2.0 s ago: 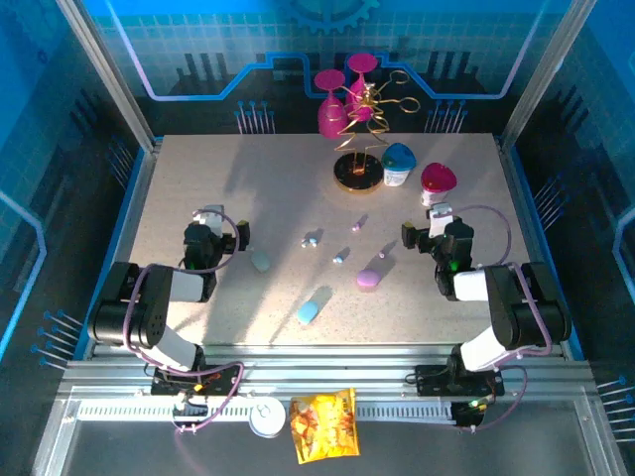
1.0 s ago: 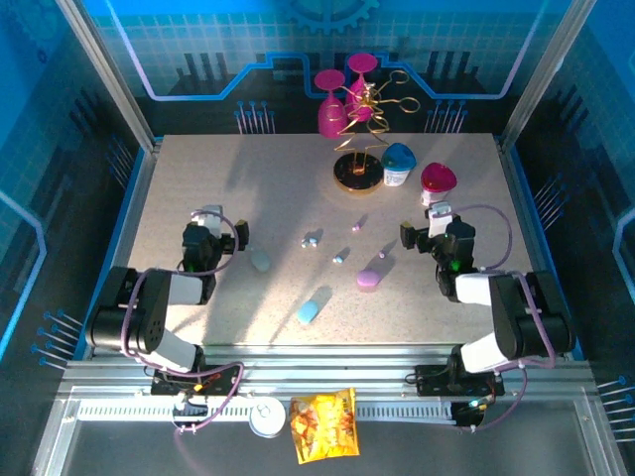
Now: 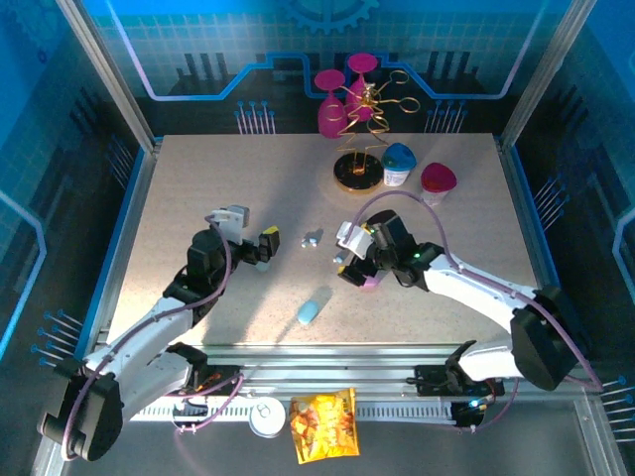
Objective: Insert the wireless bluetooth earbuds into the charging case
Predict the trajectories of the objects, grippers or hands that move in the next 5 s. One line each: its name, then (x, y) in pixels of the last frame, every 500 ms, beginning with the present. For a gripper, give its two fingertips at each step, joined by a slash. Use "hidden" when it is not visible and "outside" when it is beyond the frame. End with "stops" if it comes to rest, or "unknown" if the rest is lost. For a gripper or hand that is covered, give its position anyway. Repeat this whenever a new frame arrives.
light blue charging case: (308, 312) (308, 312) (308, 312) (308, 312) (305, 310) (303, 307) (300, 303) (300, 303) (300, 303) (300, 303) (303, 293)
robot's right gripper: (343, 267)/(359, 235) (320, 305)/(325, 269) (314, 317)/(307, 290) (314, 320)/(308, 300) (312, 317)/(309, 303) (310, 307)/(309, 298) (308, 301)/(307, 290) (308, 309)/(310, 277) (299, 317)/(306, 287) (303, 314)/(306, 297) (306, 301)/(309, 290)

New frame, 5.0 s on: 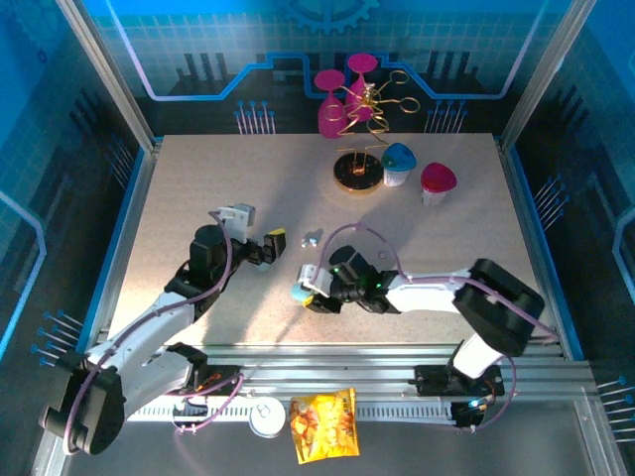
light blue charging case: (303, 293) (330, 255) (331, 261) (324, 265) stops
robot's left gripper: (251, 220)/(282, 230) (285, 215)/(305, 244) (316, 241)/(318, 277) (322, 254)/(321, 280) (323, 255)/(322, 279) (324, 258)/(322, 278) (324, 257)/(322, 280) (324, 261)/(323, 276) stops
robot's right gripper: (306, 300)/(309, 289) (332, 264)/(336, 252) (334, 272)/(335, 260) (329, 275)/(329, 262) (326, 272)/(326, 259) (325, 273)/(325, 260) (326, 274)/(326, 261) (327, 275)/(327, 263) (328, 284)/(328, 256) (332, 272)/(338, 243) (339, 261)/(346, 232)

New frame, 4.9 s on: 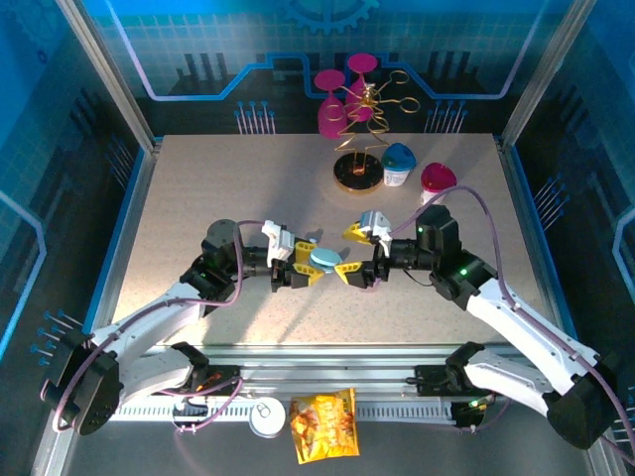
light blue charging case: (324, 261) (324, 259) (325, 258) (323, 254) (321, 240) (312, 229) (306, 230) stops
light blue earbud: (338, 260) (338, 260) hidden (338, 260) (338, 260) (338, 260) (338, 260) hidden hidden hidden (319, 273)
robot's left gripper: (324, 258)/(324, 271) (324, 261)/(323, 274) (324, 260)/(324, 274) (322, 258)/(323, 271) (321, 241)/(324, 254) (310, 228)/(313, 241) (306, 231)/(309, 244) (306, 232)/(309, 245) (303, 234)/(307, 247) stops
robot's right gripper: (338, 266)/(344, 237) (341, 250)/(352, 224) (342, 257)/(350, 226) (359, 245)/(375, 220) (381, 224)/(402, 215) (355, 245)/(378, 240) (328, 241)/(346, 236) (323, 258)/(340, 252) (317, 273)/(333, 266) (311, 266)/(325, 258) (304, 271)/(316, 263)

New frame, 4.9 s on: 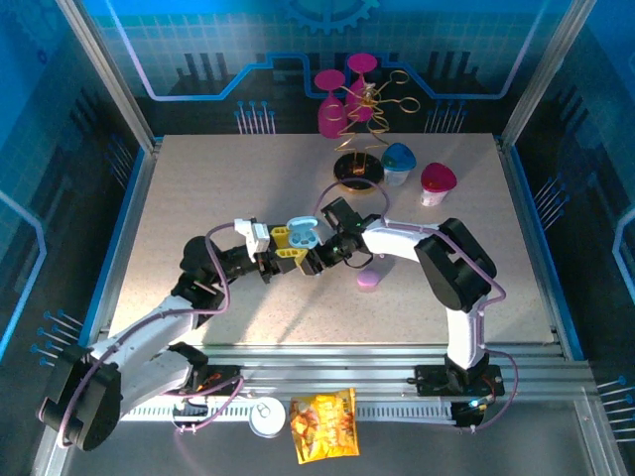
robot's right gripper: (303, 269)/(316, 261) (312, 281)/(324, 273) (319, 278)/(331, 272) (311, 274)/(324, 270) (313, 277)/(321, 275) (315, 277)/(319, 275) (325, 274)/(329, 272) (324, 273)/(332, 272) (324, 273)/(331, 272) (328, 272)/(330, 271) (358, 250)/(361, 249)

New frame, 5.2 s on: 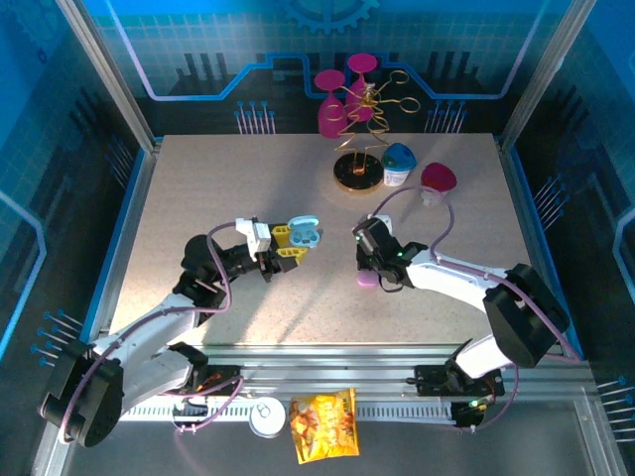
robot's left gripper: (303, 233)/(307, 246) (304, 233)/(308, 245) (305, 232)/(309, 245) (307, 229)/(312, 240) (310, 227)/(315, 237) stops
robot's right gripper: (369, 251)/(371, 251) (377, 249)/(378, 249) (379, 250)/(380, 250) (367, 238)/(369, 238) (330, 228)/(333, 227) (306, 226)/(309, 225) (303, 227)/(312, 223) (308, 219)/(315, 216) (307, 223)/(314, 221) (305, 223)/(319, 218) (304, 226)/(314, 224)

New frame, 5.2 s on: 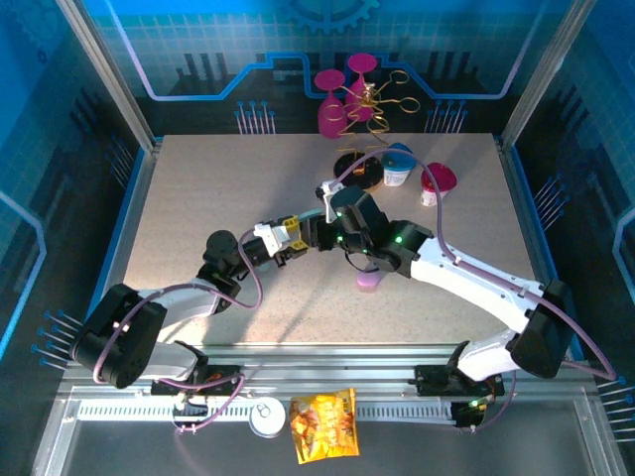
light blue charging case: (311, 224) (311, 224) (311, 224) (310, 224) (310, 224) (309, 224) (309, 223) (302, 223) (296, 223) stops
robot's left gripper: (308, 223)/(314, 235) (308, 223)/(314, 236) (307, 224)/(313, 236) (307, 224)/(313, 236) (306, 223)/(312, 235) (307, 223)/(313, 235) (306, 222)/(312, 234) (296, 215)/(303, 226) (290, 216)/(297, 228) stops
robot's right gripper: (303, 227)/(313, 225) (301, 228)/(311, 225) (306, 227)/(309, 226) (314, 220)/(319, 219) (319, 222)/(323, 220) (315, 223)/(321, 221) (311, 227)/(324, 221) (335, 218)/(353, 214) (326, 234)/(340, 233) (307, 233)/(317, 230) (310, 240)/(322, 237)

